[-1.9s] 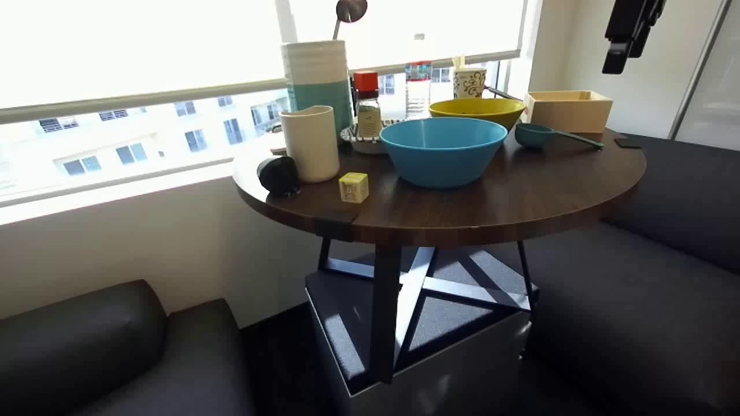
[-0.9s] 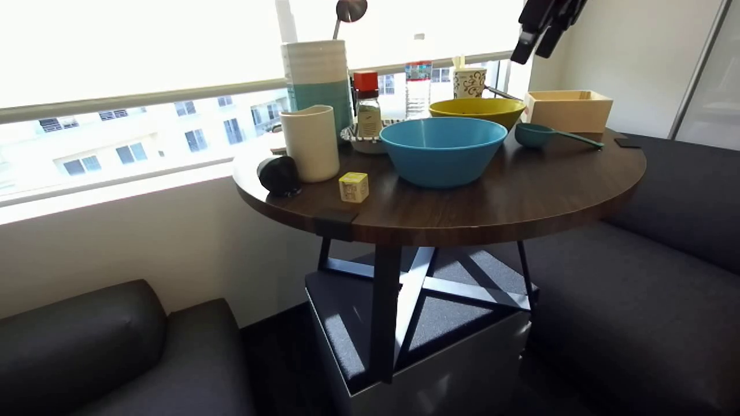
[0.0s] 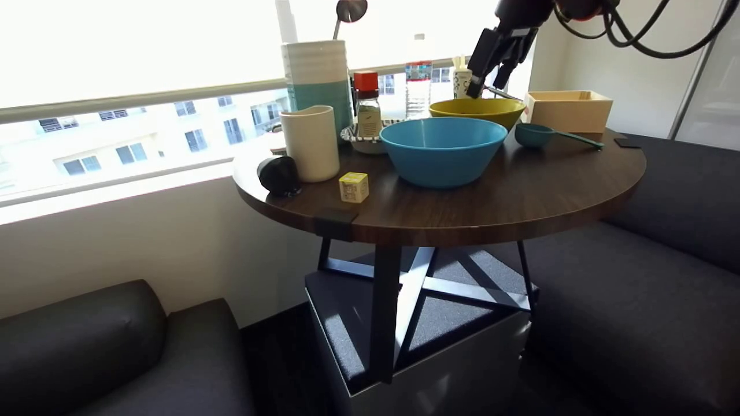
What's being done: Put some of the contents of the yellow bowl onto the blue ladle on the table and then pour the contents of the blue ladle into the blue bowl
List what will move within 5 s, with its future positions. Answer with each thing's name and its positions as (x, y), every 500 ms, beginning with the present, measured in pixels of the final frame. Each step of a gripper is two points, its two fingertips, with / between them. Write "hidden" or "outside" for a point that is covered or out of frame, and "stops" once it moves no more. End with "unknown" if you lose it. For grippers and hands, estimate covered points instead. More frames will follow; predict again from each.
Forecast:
gripper: (497, 88)/(473, 97) (485, 111)/(462, 121) (476, 125)/(462, 132) (471, 127)/(468, 129) (482, 110)/(479, 111) (505, 87)/(502, 88) (540, 89)/(538, 90) (552, 106)/(550, 107) (536, 117)/(534, 118) (527, 130)/(525, 131) (534, 140)/(532, 142)

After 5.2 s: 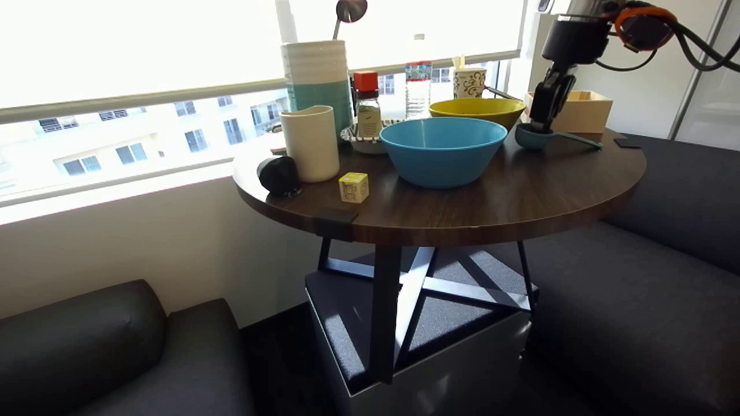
gripper: (537, 139)/(533, 143) (540, 122)/(532, 128) (542, 127)/(540, 129) (540, 129)/(540, 129) (530, 79)/(525, 83) (506, 77)/(493, 89) (487, 106)/(473, 121) (479, 125)/(470, 135) (471, 123)/(469, 125) (474, 100)/(472, 102) (498, 86)/(495, 88)

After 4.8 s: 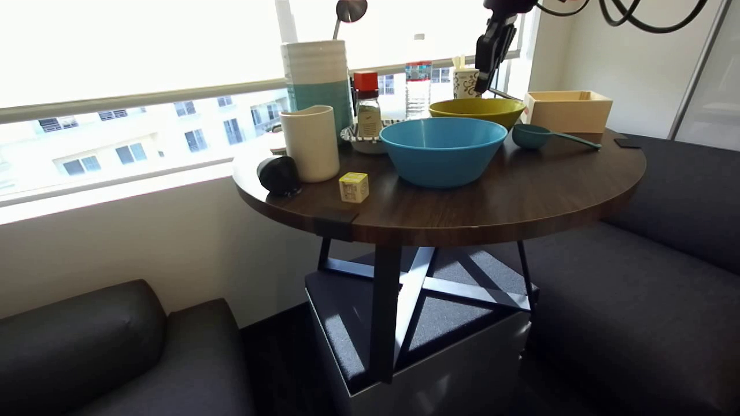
gripper: (484, 89)/(481, 91) (525, 81)/(523, 82) (546, 97)/(544, 99) (534, 112)/(532, 114) (529, 119)/(527, 121) (536, 113)/(528, 120) (539, 81)/(527, 90) (513, 79)/(500, 90) (489, 110)/(476, 122) (477, 126)/(471, 133) (475, 113)/(473, 114)

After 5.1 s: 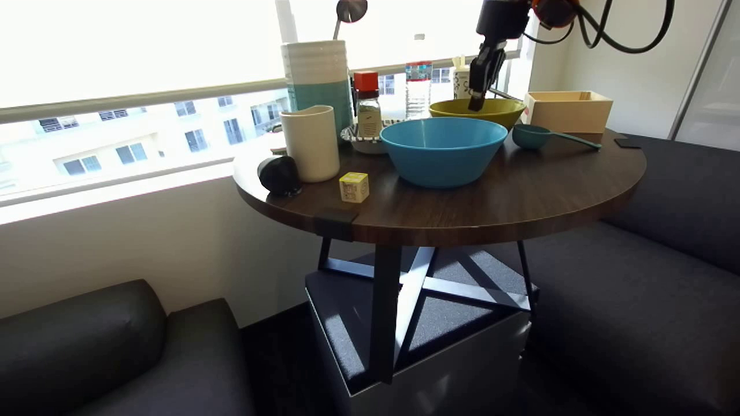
gripper: (476, 109)/(474, 110) (493, 81)/(492, 82) (539, 83)/(538, 84) (552, 106)/(551, 107) (538, 115)/(536, 116) (532, 124)/(530, 126) (537, 117)/(530, 126) (559, 112)/(550, 122) (575, 113)/(561, 120) (580, 121)/(568, 129) (577, 132)/(571, 139)

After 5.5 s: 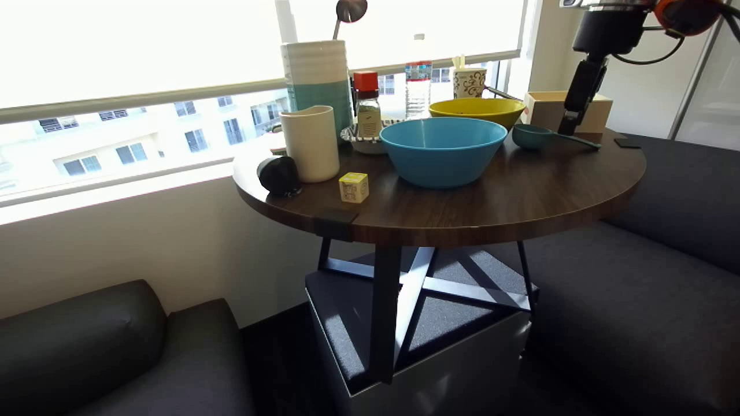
blue ladle: (546, 136) (546, 136) (546, 134) (546, 132) (549, 129) (553, 121) (561, 107) (548, 84) (523, 86) (492, 89) (477, 83)
gripper: (573, 125)/(565, 135) (563, 131)/(557, 141) (559, 140)/(557, 144) (559, 140)/(557, 144) (561, 133)/(560, 138) (567, 124)/(567, 129) (579, 110)/(580, 116) (562, 86)/(563, 92) (540, 88)/(543, 93) (507, 95)/(510, 97) (489, 104)/(490, 101)

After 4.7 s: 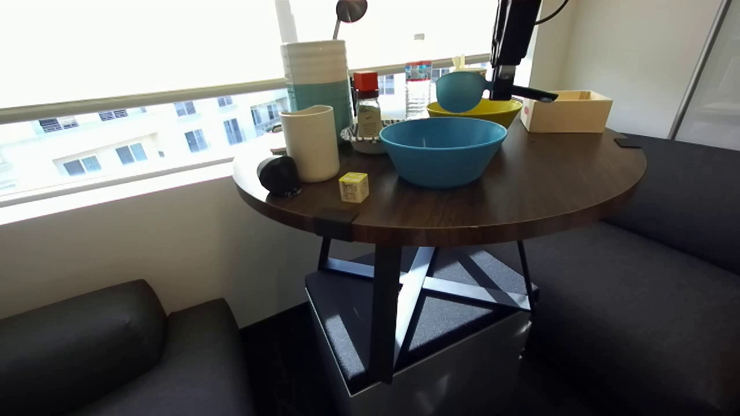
blue ladle: (481, 90) (476, 79) (470, 68) (465, 57) (463, 49) (466, 31) (468, 25) (470, 20) (471, 20) (469, 15) (466, 4)
gripper: (500, 101)/(502, 102) (488, 100)/(489, 95) (480, 83)/(480, 73) (484, 79)/(484, 67) (480, 72)/(479, 57) (481, 56)/(481, 38) (484, 43)/(483, 22) (487, 39)/(486, 16) (488, 41)/(487, 19) (488, 37)/(488, 14) (489, 15)/outside

